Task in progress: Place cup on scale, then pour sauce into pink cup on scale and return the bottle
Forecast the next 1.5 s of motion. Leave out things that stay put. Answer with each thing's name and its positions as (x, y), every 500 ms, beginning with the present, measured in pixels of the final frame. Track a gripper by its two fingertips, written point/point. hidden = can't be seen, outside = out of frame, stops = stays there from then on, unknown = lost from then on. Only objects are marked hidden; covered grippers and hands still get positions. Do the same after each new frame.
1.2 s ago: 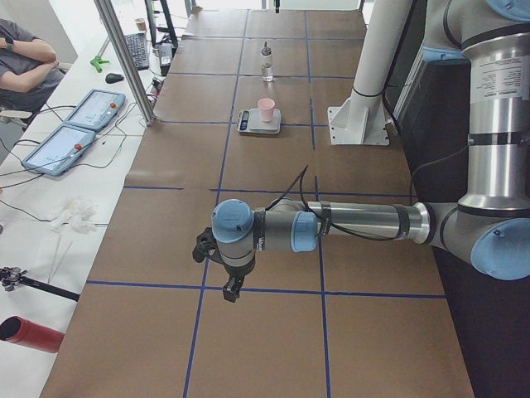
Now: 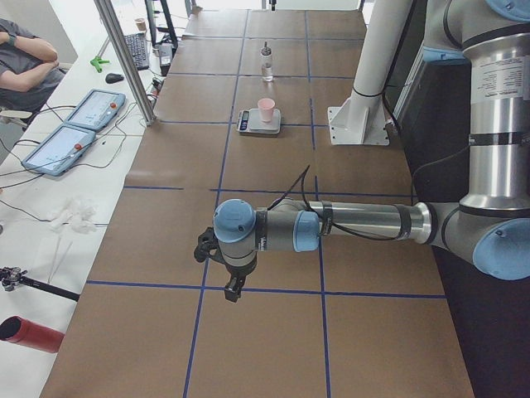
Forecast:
robot's right gripper: (272, 9)/(269, 2) (262, 11)/(259, 4) stops

